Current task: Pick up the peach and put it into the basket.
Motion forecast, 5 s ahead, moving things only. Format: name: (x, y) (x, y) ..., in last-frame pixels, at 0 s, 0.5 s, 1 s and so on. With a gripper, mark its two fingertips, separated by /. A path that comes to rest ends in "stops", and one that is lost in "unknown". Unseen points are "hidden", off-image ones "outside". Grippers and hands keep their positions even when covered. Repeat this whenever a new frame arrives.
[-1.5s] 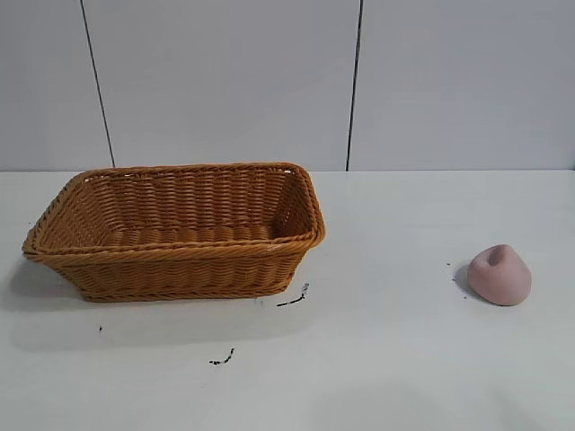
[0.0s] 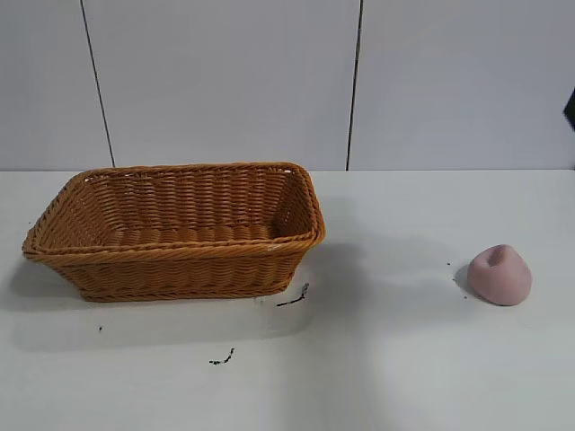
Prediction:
pink peach: (500, 275) (500, 275) (500, 275) (417, 202) (335, 129) (255, 96) (209, 197) (218, 236) (220, 243) stops
black robot gripper: outside outside (473, 277)/(541, 276) (400, 204)/(449, 198) (327, 132)/(357, 121) (254, 100)/(269, 86) (199, 187)/(225, 173) (176, 179)/(245, 161) (292, 118)/(363, 110) (434, 77)/(509, 79) (473, 31)/(560, 38)

